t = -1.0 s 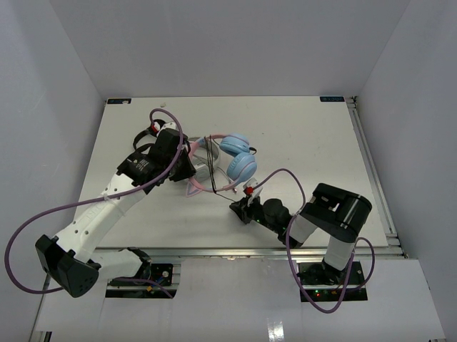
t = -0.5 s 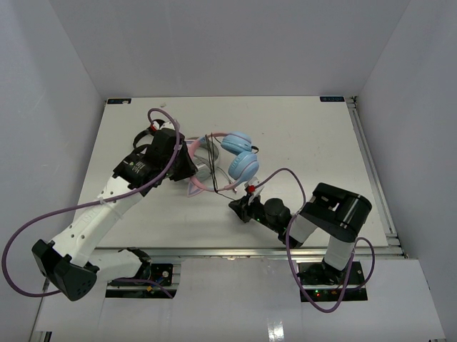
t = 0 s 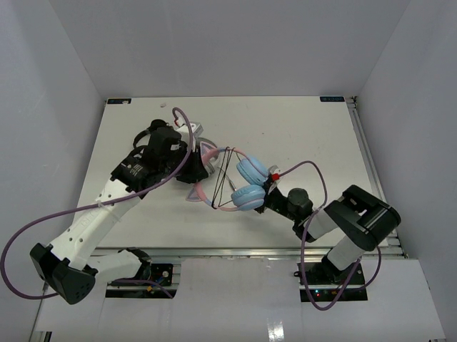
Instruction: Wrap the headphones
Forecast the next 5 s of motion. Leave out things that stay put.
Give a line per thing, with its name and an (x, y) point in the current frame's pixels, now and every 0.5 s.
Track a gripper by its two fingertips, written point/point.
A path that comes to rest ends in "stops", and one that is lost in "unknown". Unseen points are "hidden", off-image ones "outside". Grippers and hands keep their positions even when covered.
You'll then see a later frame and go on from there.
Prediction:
pink and blue cat-ear headphones with black cable: (229, 180) (226, 202) (225, 202) (228, 202) (229, 202) (233, 201) (234, 201) (236, 199) (237, 199) (238, 197) (239, 193)
robot's left gripper: (205, 174)/(208, 175) (214, 179)/(215, 182) (222, 174)/(223, 177) (226, 173)/(226, 176) (230, 175)/(230, 178) (233, 175)/(233, 178) (233, 174)/(233, 181) (235, 170)/(236, 181) (237, 162)/(238, 179) (237, 158)/(240, 178) (234, 149)/(242, 169)
robot's right gripper: (241, 193)/(241, 193) (242, 195)/(242, 194) (248, 200)/(248, 200) (251, 201)/(252, 200) (254, 200)/(254, 199) (257, 196)/(259, 195) (258, 191)/(259, 190) (260, 189)/(262, 188) (262, 186)/(266, 185) stops

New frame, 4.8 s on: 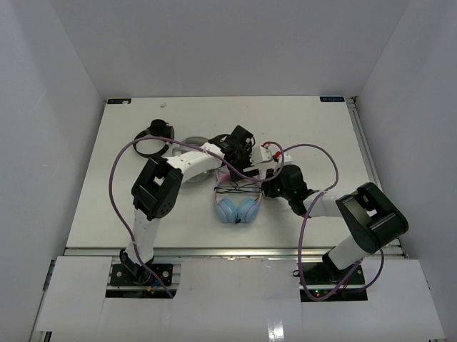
pink and blue cat-ear headphones with black cable: (238, 197) (241, 187) stops
robot's left gripper: (236, 156)/(241, 177) (233, 144)/(242, 163) (231, 150)/(239, 169) (230, 151)/(238, 170) (230, 146)/(241, 164) (225, 122)/(244, 134) (205, 136)/(227, 138) (217, 168)/(236, 176) (204, 180)/(224, 188) (198, 175)/(219, 182) (197, 175)/(217, 182)
robot's right gripper: (262, 185)/(267, 185) (265, 186)/(268, 186) (267, 182)/(268, 182) (268, 182)/(269, 182) (269, 183)/(271, 183) (271, 188)/(279, 188) (274, 184)/(287, 183) (268, 175)/(290, 170) (275, 183)/(296, 179) stops

